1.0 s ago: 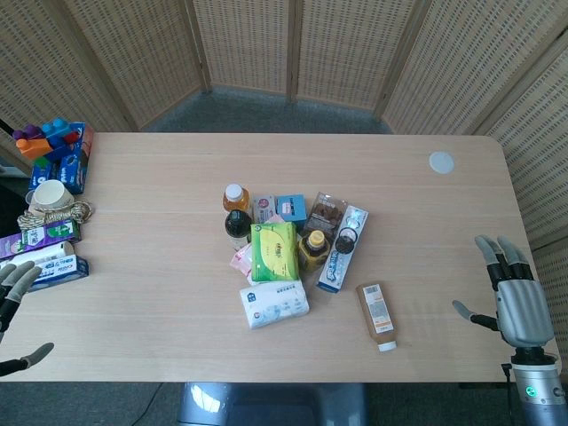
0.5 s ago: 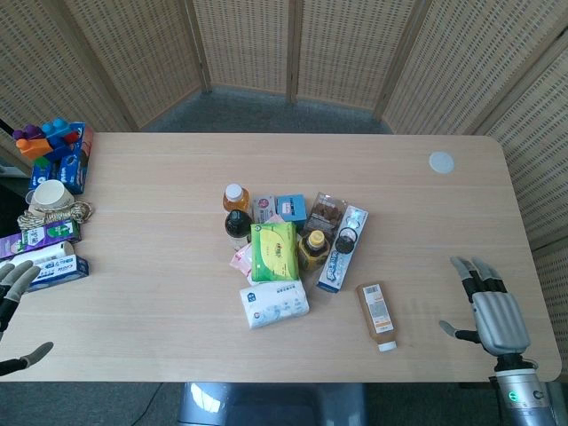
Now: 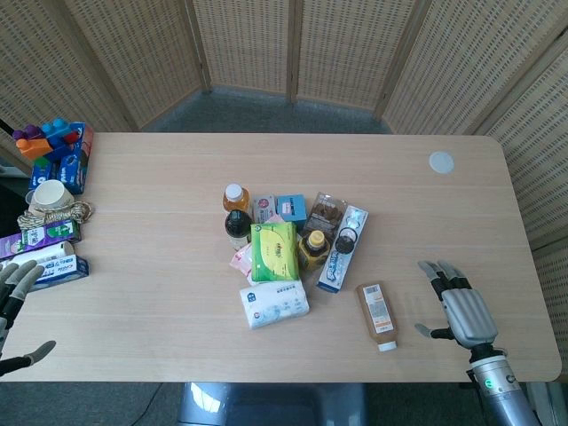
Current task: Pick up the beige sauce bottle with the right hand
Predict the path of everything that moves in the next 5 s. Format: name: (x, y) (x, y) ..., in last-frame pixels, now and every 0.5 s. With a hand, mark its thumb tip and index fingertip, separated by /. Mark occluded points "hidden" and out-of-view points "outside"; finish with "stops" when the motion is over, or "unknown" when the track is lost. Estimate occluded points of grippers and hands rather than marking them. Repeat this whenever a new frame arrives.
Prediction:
beige sauce bottle with white cap: (376, 316) (376, 316) (376, 316) (376, 316) (376, 316) (376, 316) (381, 308) (387, 300) (387, 300) (387, 299) (389, 291)
left robot hand: (54, 342)/(43, 266) (60, 342)/(51, 267) (64, 342)/(57, 268) (66, 341)/(60, 268) (67, 343)/(61, 269) (68, 343)/(63, 270) (68, 343)/(64, 270) (68, 344)/(64, 271) (71, 345)/(67, 272) stops
right robot hand: (415, 325)/(419, 262) (396, 327)/(398, 266) (387, 324)/(388, 265) (381, 331)/(383, 273) (378, 336)/(379, 278) (377, 339)/(378, 282) (388, 333)/(389, 276) (413, 312)/(418, 255) (396, 326)/(399, 268) (392, 324)/(396, 269) (398, 313)/(404, 258)

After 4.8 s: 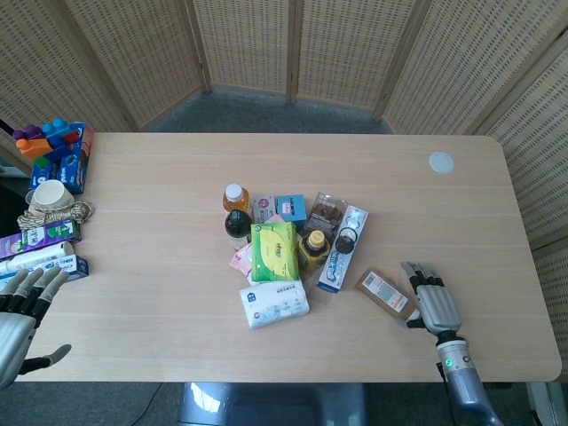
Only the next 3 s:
beige sauce bottle with white cap: (388, 295) (390, 286) (390, 285) (390, 287) (392, 287) (405, 279) (420, 265)
right robot hand: (395, 318)/(401, 263) (402, 306)/(408, 251) (383, 311)/(387, 256) (385, 306)/(388, 258) (388, 302)/(392, 264) (400, 295)/(407, 262) (412, 281)/(422, 248)

